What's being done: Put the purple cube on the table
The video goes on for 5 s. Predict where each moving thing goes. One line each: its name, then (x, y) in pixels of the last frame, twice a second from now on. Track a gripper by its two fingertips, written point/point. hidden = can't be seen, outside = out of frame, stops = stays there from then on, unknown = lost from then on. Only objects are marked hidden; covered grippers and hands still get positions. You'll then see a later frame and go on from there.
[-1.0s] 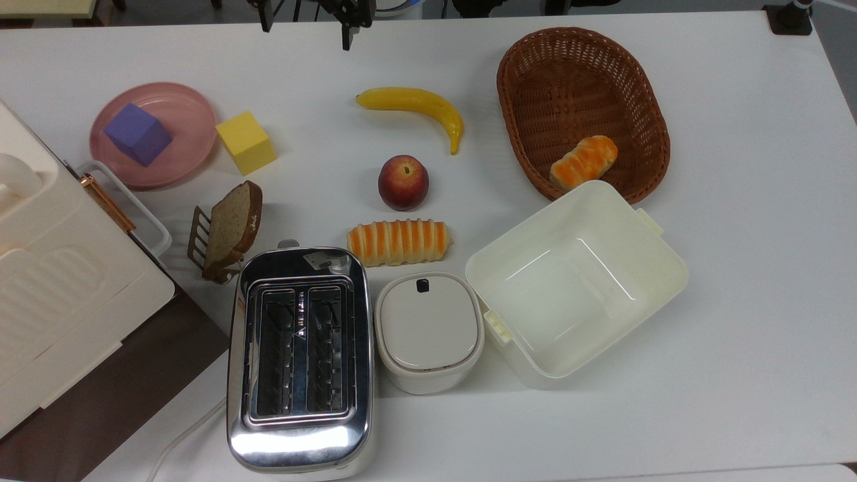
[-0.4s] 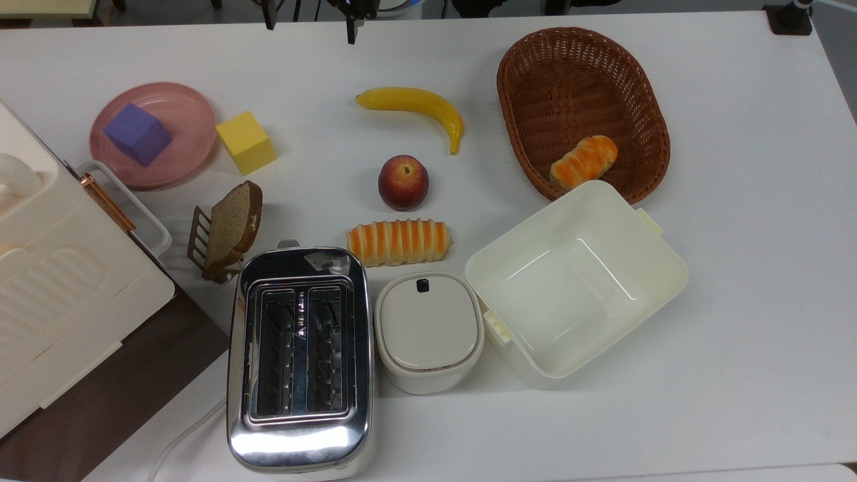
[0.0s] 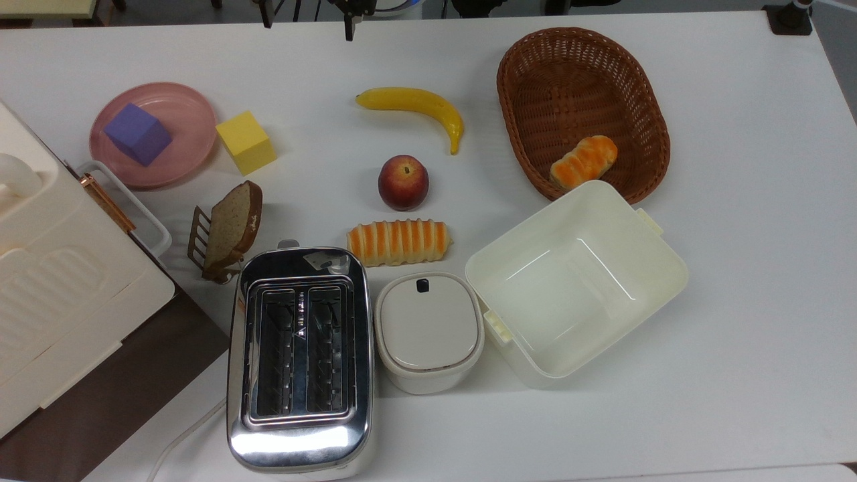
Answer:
purple cube: (138, 135) (138, 135) (138, 135) (138, 135) (138, 135) (138, 135) (138, 135) (137, 135) (131, 134) (155, 137) (232, 149)
gripper: (272, 21)/(347, 34) (209, 7)/(276, 27) (126, 49)/(177, 78) (103, 81)/(150, 112) (108, 100)/(152, 130) (119, 118)/(161, 147) (119, 118)/(161, 147) (119, 120)/(155, 145) (123, 126)/(148, 144) (124, 114)/(153, 131) (213, 134)/(246, 150)

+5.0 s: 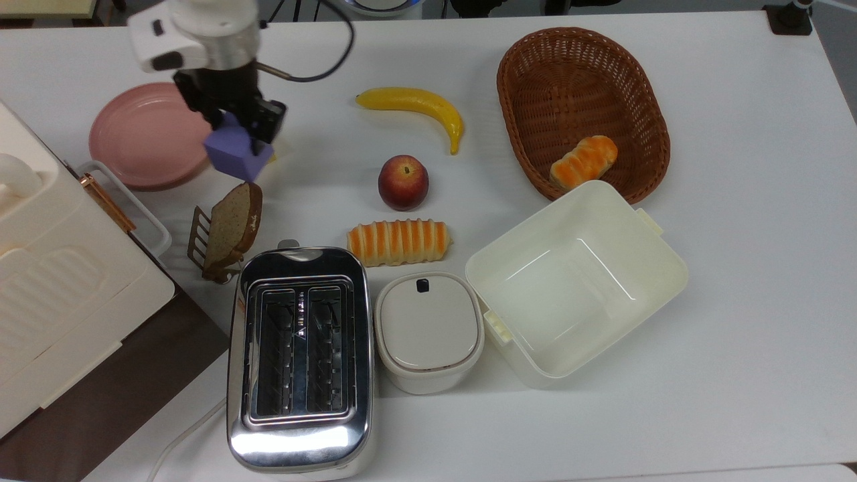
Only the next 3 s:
purple cube: (238, 150) (283, 157) (300, 169) (293, 206) (291, 220) stops
gripper: (219, 136)/(252, 151) (263, 147)/(298, 160) (274, 151)/(320, 165) (264, 137)/(324, 157) (312, 33)/(385, 52) (346, 10)/(419, 28) (281, 10)/(353, 29)

